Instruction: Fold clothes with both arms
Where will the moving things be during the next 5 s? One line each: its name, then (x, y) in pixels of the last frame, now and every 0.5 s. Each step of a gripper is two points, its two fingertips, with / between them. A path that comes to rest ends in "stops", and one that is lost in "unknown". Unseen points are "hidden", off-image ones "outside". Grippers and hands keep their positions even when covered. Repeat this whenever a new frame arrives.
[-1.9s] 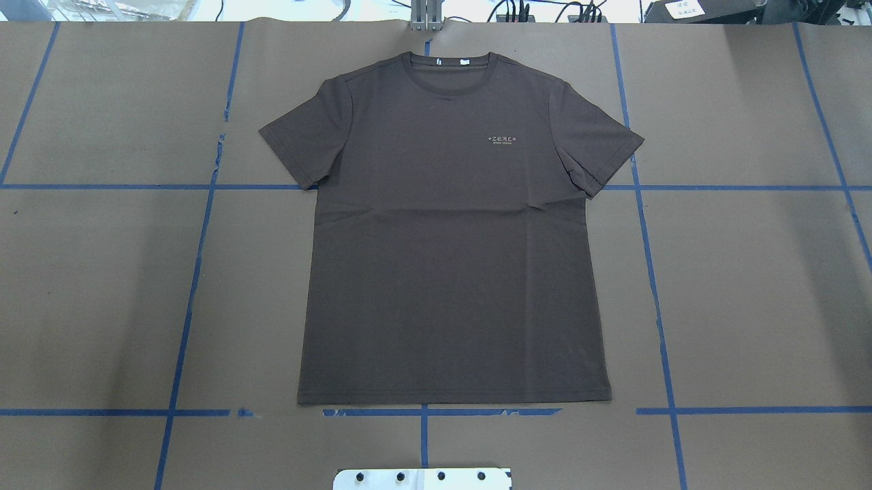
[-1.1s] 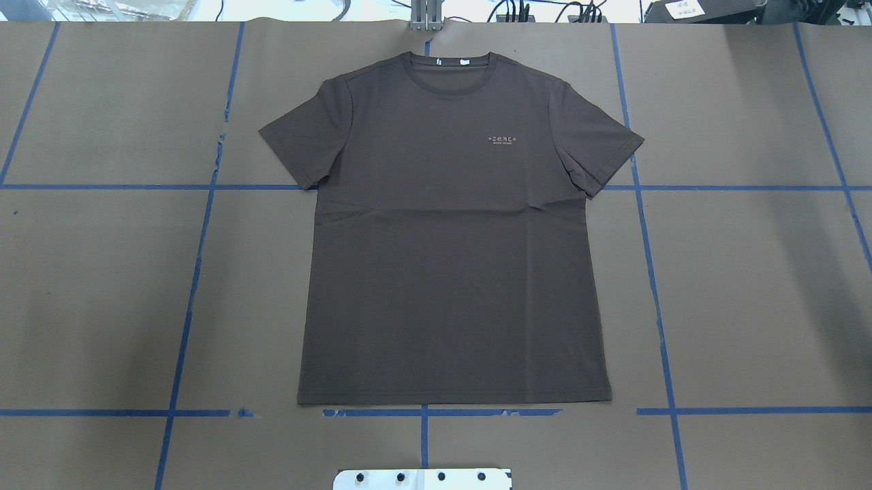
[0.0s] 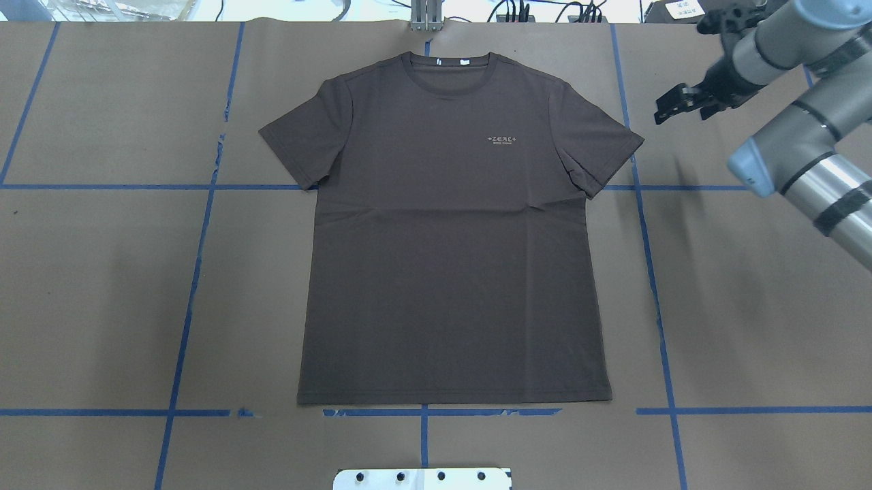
robot's right gripper: (659, 121)/(701, 116) (624, 135)/(665, 130) (619, 140)/(660, 135) (617, 143)/(655, 138) (619, 143)/(645, 139) (619, 140)/(635, 138) (621, 135)/(622, 135) (579, 125)/(580, 124) (515, 115)/(516, 115) (493, 119)/(498, 118) (484, 119)/(521, 117)

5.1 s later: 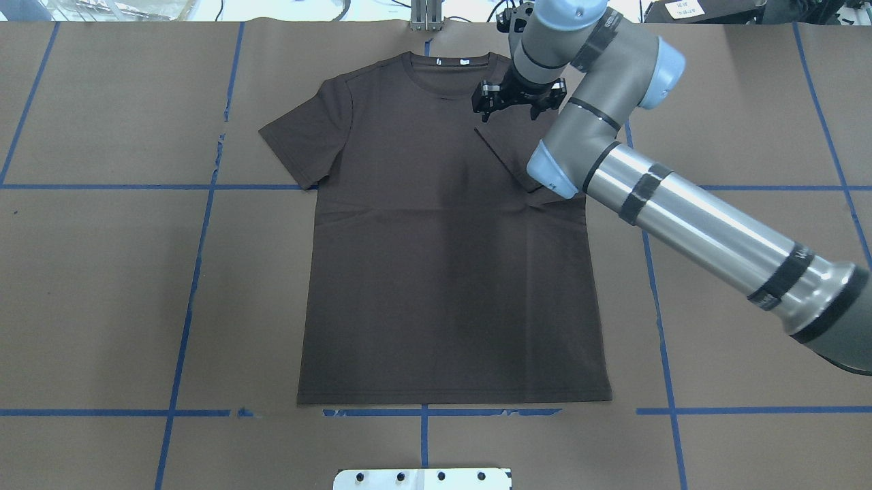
robot's left gripper: outside (141, 107)/(190, 108) (241, 118)/(286, 110) (250, 119)/(292, 113) (248, 123)/(288, 118) (250, 127)/(288, 124) (252, 128)/(285, 126) (259, 128)/(280, 127) (274, 124)/(275, 124) (301, 111)/(303, 111) (376, 121)/(377, 120)
robot's right gripper: (488, 119)/(529, 117) (561, 134)/(612, 137) (583, 143)/(635, 146) (576, 144)/(629, 147) stops

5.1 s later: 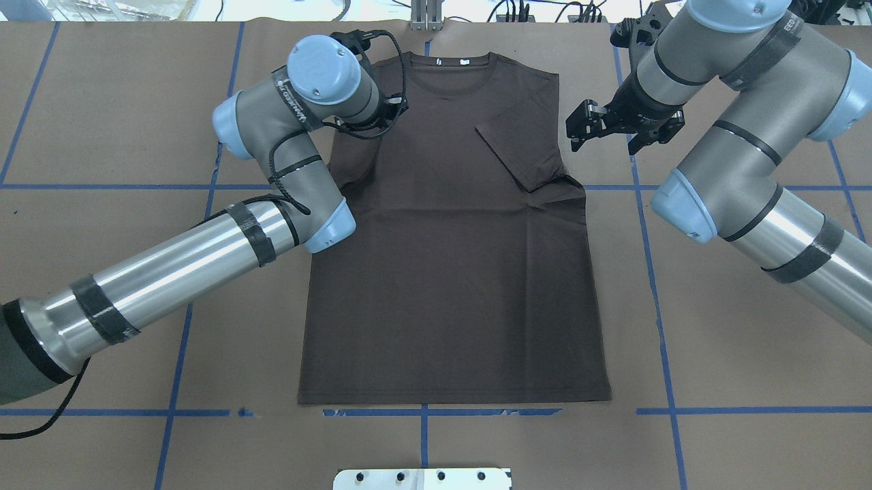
robot's left gripper: (382, 123)/(383, 123) (401, 136)/(402, 136) (411, 136)/(412, 136) (412, 135)/(421, 132) (407, 146)/(449, 132) (344, 176)/(395, 168) (283, 201)/(337, 199) stops
robot's right gripper: (574, 148)/(626, 150) (575, 149)/(627, 152) (577, 150)/(629, 152) (577, 150)/(629, 153) (575, 159)/(627, 162) (558, 221)/(609, 229) (577, 326)/(629, 337) (596, 368)/(646, 378) (575, 373)/(626, 382) (574, 382)/(623, 389) (582, 388)/(614, 393)

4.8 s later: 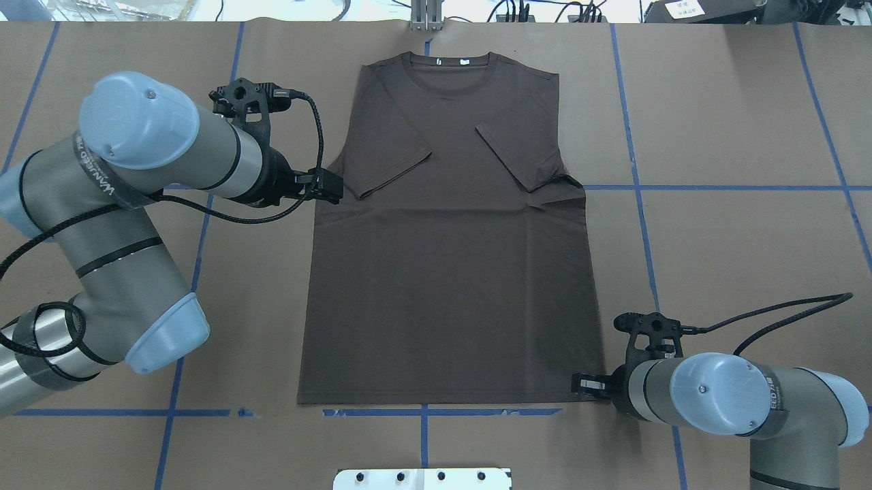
robot's left gripper: (281, 198)/(336, 197) (281, 198)/(336, 196) (281, 197)/(336, 196) (277, 216)/(331, 212) (284, 336)/(338, 322) (287, 390)/(339, 371) (286, 393)/(333, 376) (287, 394)/(331, 378) (287, 396)/(325, 381) (297, 394)/(318, 386) (304, 392)/(313, 389)
robot's right gripper: (577, 386)/(620, 392) (583, 390)/(613, 394) (594, 394)/(598, 395) (587, 392)/(589, 393) (579, 381)/(581, 382) (575, 377)/(577, 377) (571, 375)/(573, 376) (571, 373)/(572, 374) stops

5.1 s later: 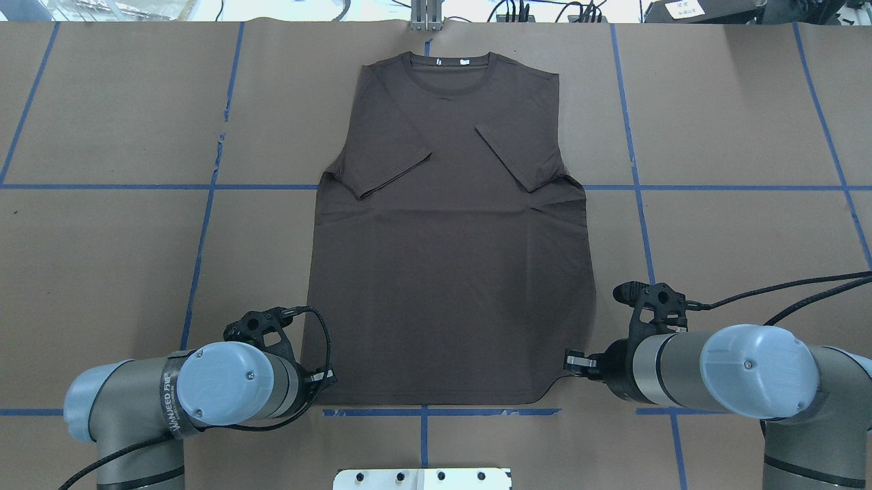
dark brown T-shirt: (452, 237) (449, 244) (447, 275) (447, 302) (451, 314) (452, 271) (452, 242) (448, 230) (447, 223) stops
robot's left gripper: (306, 392)/(311, 390) (305, 393)/(306, 393) (293, 428)/(295, 428) (276, 478)/(278, 477) (282, 467)/(283, 467) (278, 366)/(279, 366) (284, 264)/(286, 264) (288, 195)/(289, 195) (296, 168)/(297, 167) (310, 161)/(310, 161) (319, 158)/(320, 158)
robot's right gripper: (574, 368)/(575, 369) (576, 370)/(578, 371) (587, 411)/(588, 411) (629, 486)/(631, 486) (611, 457)/(613, 457) (575, 321)/(576, 321) (593, 218)/(594, 219) (585, 173)/(586, 174) (579, 152)/(580, 153) (569, 145)/(570, 146) (567, 147)/(568, 148)

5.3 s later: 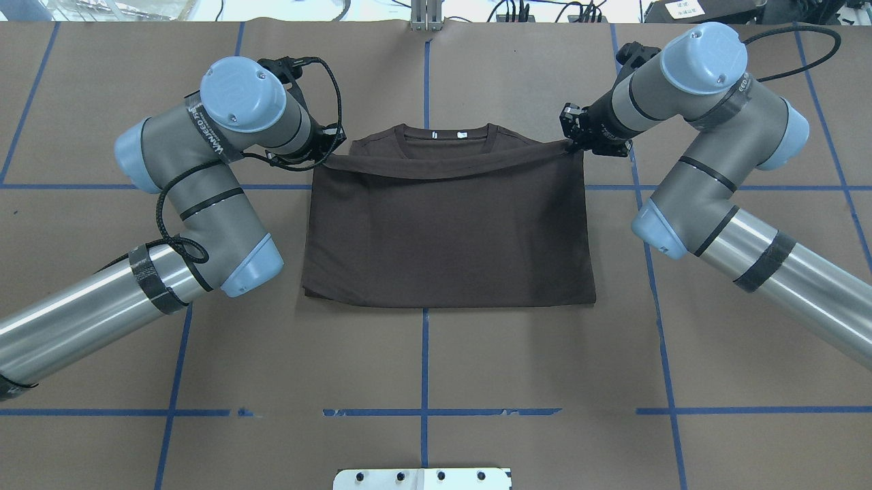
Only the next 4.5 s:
dark brown T-shirt: (448, 220) (448, 220) (448, 220) (448, 220) (448, 220) (448, 220) (452, 227) (486, 282) (515, 335) (518, 343)
robot's left gripper: (320, 156)/(321, 156) (315, 158)/(329, 153) (299, 159)/(346, 143) (303, 157)/(351, 140) (304, 159)/(352, 142) (304, 160)/(352, 143) (303, 159)/(352, 142) (302, 159)/(350, 142) (303, 161)/(351, 144) (309, 233)/(357, 214)
robot's right gripper: (569, 148)/(570, 148) (568, 149)/(570, 151) (543, 162)/(576, 178) (562, 241)/(607, 258) (564, 278)/(609, 291) (571, 292)/(587, 296) (591, 306)/(592, 306) (599, 390)/(600, 390) outside (580, 418)/(620, 426)

